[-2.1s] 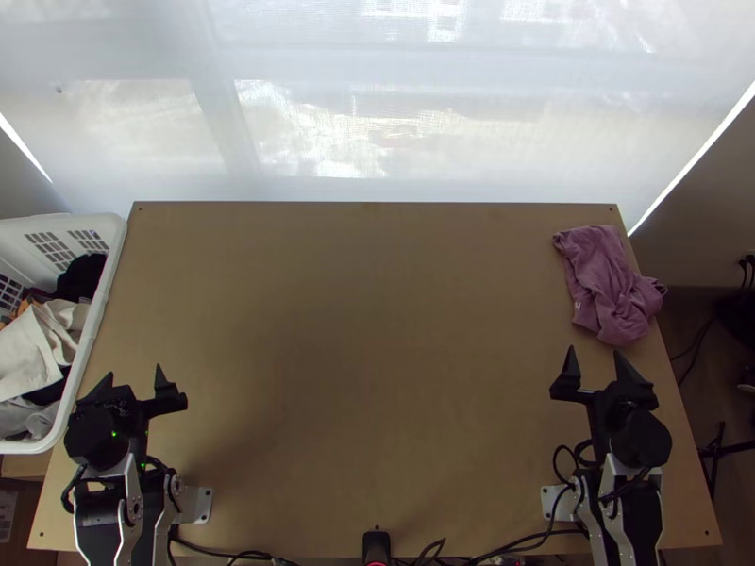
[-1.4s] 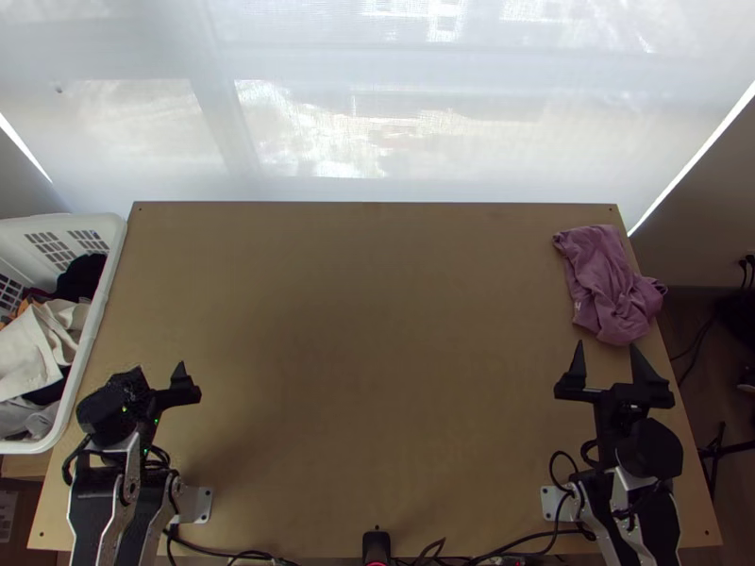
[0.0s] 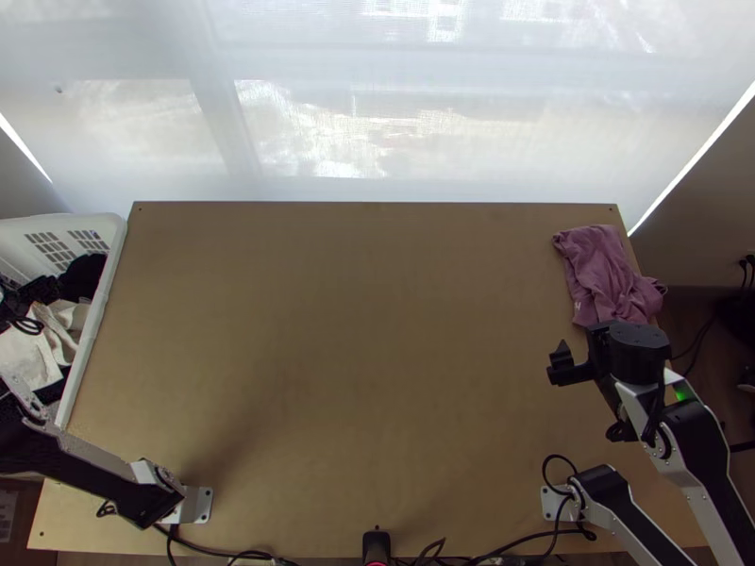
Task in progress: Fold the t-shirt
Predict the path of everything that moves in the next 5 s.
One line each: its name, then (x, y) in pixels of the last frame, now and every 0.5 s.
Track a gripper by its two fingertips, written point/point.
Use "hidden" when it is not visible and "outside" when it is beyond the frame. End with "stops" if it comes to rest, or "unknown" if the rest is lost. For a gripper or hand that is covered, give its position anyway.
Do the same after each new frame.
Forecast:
white printed t-shirt: (34, 345) (34, 345) (35, 344) (35, 336) (38, 300) (45, 236) (168, 179) (360, 289) (363, 312) (366, 336) (372, 343)
robot's left gripper: (10, 323)/(50, 299) (5, 324)/(45, 306) (12, 317)/(37, 308) (9, 299)/(9, 299) outside outside outside (388, 120)/(388, 120) (480, 288)/(483, 291) (439, 286)/(468, 336) (401, 289)/(430, 340)
robot's right gripper: (559, 340)/(611, 326) (557, 336)/(610, 321) (553, 347)/(604, 331) (553, 354)/(603, 338) (555, 351)/(607, 335) (560, 353)/(612, 338) (564, 359)/(617, 345) (569, 363)/(622, 350) (576, 368)/(631, 358) (577, 368)/(633, 357) (573, 365)/(628, 353)

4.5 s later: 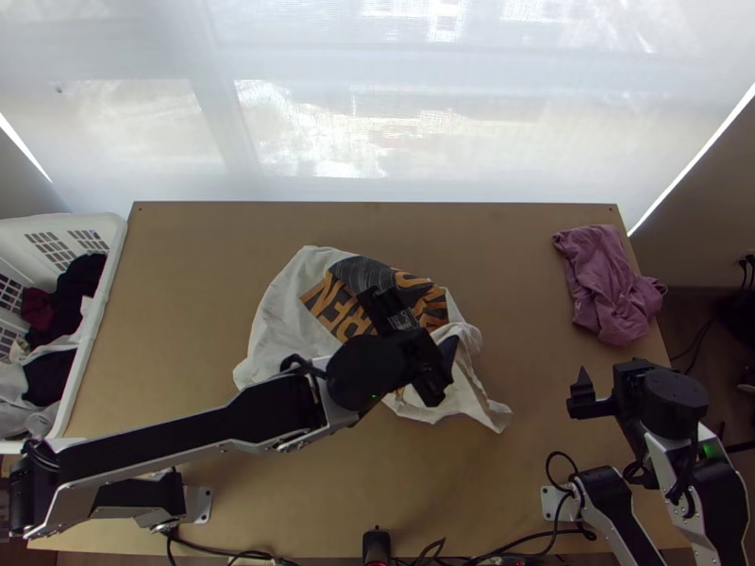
white printed t-shirt: (366, 336) (372, 343) (378, 349) (385, 356) (385, 356) (385, 356) (391, 354) (401, 350) (416, 339) (431, 326) (433, 319)
robot's left gripper: (439, 286)/(468, 336) (401, 289)/(430, 340) (375, 347)/(391, 398) (292, 314)/(320, 350) (222, 349)/(251, 371) (237, 377)/(248, 384) (257, 371)/(257, 371) (313, 312)/(313, 312) (412, 260)/(412, 260) (455, 194)/(455, 194) (459, 184)/(459, 184)
robot's right gripper: (577, 368)/(633, 357) (573, 365)/(628, 353) (573, 366)/(627, 354) (572, 368)/(625, 356) (570, 365)/(623, 352) (574, 344)/(632, 329) (577, 338)/(636, 322) (571, 332)/(628, 312) (566, 321)/(623, 299) (531, 311)/(583, 278) (436, 319)/(473, 273)

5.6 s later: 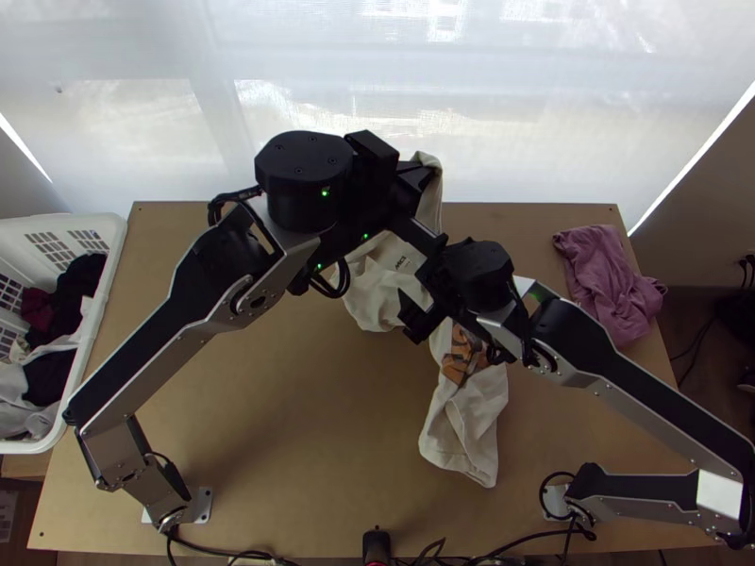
white printed t-shirt: (427, 314) (427, 317) (433, 318) (438, 320) (440, 320) (441, 315) (444, 310) (445, 307) (445, 307) (445, 306) (447, 297)
robot's left gripper: (441, 166)/(441, 166) (433, 179)/(433, 179) (425, 192)/(425, 192) (394, 207)/(421, 227) (364, 307)/(396, 345) (380, 381)/(401, 422) (429, 397)/(449, 441) (420, 408)/(439, 451) (410, 417)/(429, 457) (417, 432)/(428, 454) (421, 434)/(421, 434)
robot's right gripper: (393, 290)/(430, 248) (403, 240)/(436, 211) (439, 202)/(442, 200) (459, 200)/(460, 199) (467, 208)/(469, 207) (478, 200)/(479, 199) (485, 198)/(486, 197) (491, 194)/(492, 193) stops

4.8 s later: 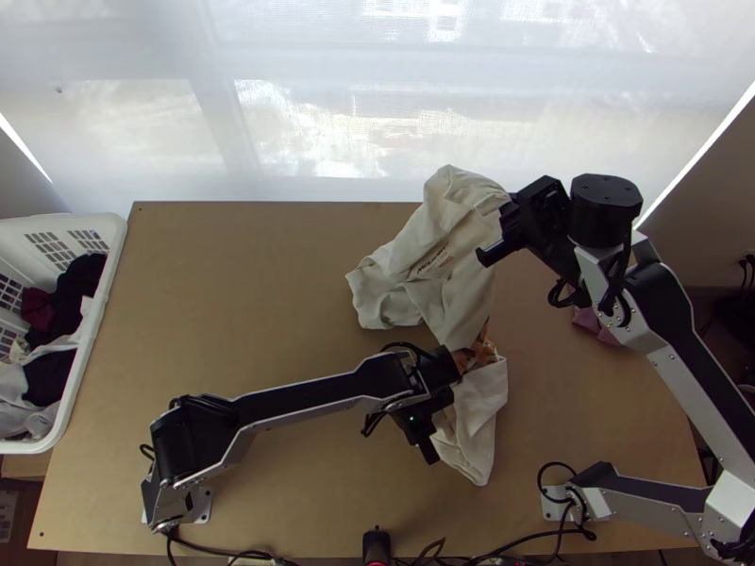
white printed t-shirt: (446, 305) (449, 285) (452, 265) (449, 258) (437, 268) (425, 278) (413, 270) (419, 212) (416, 205) (414, 207) (419, 245)
robot's left gripper: (425, 440)/(425, 441) (400, 407)/(400, 407) (345, 334)/(345, 334) (263, 226)/(263, 226) (153, 170)/(153, 170) (154, 242)/(154, 242) (199, 208)/(199, 208) (217, 104)/(217, 104) (144, 54)/(144, 54) (112, 108)/(112, 108) (276, 241)/(276, 241)
robot's right gripper: (492, 193)/(493, 192) (500, 187)/(501, 186) (545, 140)/(546, 139) (636, 101)/(638, 100) (705, 128)/(707, 128) (711, 178)/(713, 178) (625, 149)/(627, 148) (604, 73)/(606, 72) (719, 46)/(721, 45) outside (604, 113)/(605, 112)

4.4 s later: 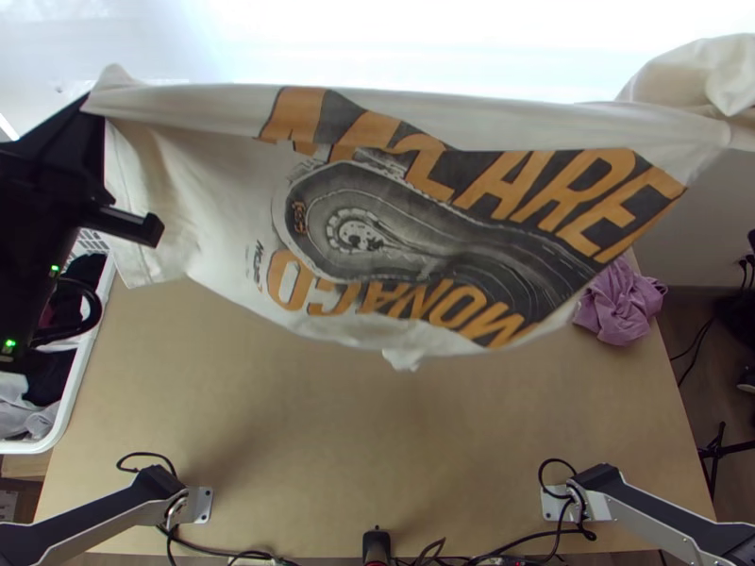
white printed t-shirt: (413, 199) (418, 237) (422, 275) (427, 312) stops
robot's left gripper: (96, 85)/(96, 85) (261, 231)/(261, 231) (281, 245)/(281, 245) (286, 273)/(286, 273) (322, 337)/(322, 337) (308, 327)/(332, 347) (305, 281)/(332, 294) (321, 349)/(341, 371) (325, 312)/(348, 332) (318, 287)/(342, 300) (321, 286)/(343, 296)
robot's right gripper: outside (649, 103)/(650, 103) (505, 146)/(506, 145) (485, 185)/(486, 185) (508, 224)/(509, 224) (524, 243)/(525, 242) (530, 243)/(531, 243) (537, 244)/(538, 243) stops

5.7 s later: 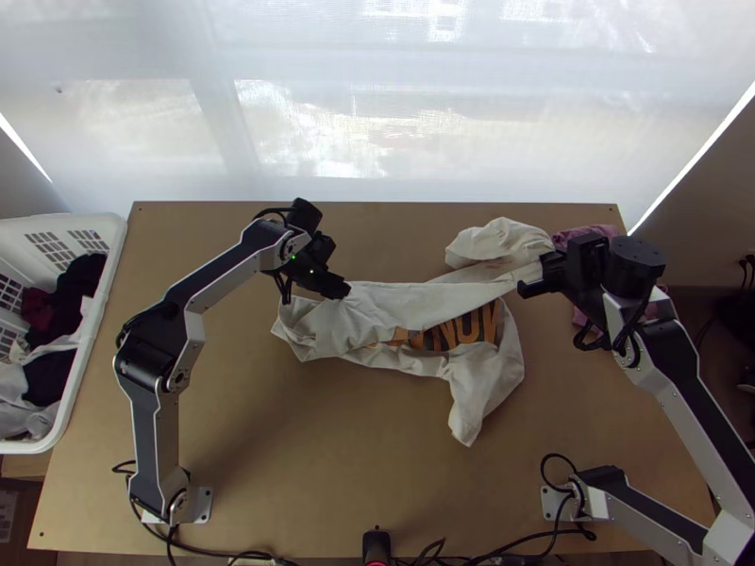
white printed t-shirt: (429, 316) (429, 314) (422, 294) (413, 289) (403, 283) (385, 301) (349, 328) (342, 352) (366, 373) stops
robot's left gripper: (333, 295)/(344, 299) (340, 282)/(340, 282) (310, 215)/(310, 215) (227, 134)/(227, 134) (148, 121)/(148, 121) (164, 175)/(164, 175) (162, 200)/(162, 200) (166, 255)/(166, 255) (225, 344)/(225, 344) (235, 373)/(235, 373) (236, 373)/(236, 373)
robot's right gripper: (536, 244)/(538, 244) (538, 240)/(539, 240) (561, 203)/(562, 203) (616, 153)/(617, 153) (712, 126)/(714, 125) (619, 201)/(621, 201) (456, 265)/(458, 264) (414, 357)/(415, 356) (443, 414)/(443, 413) (459, 421)/(482, 395) (439, 391)/(464, 355)

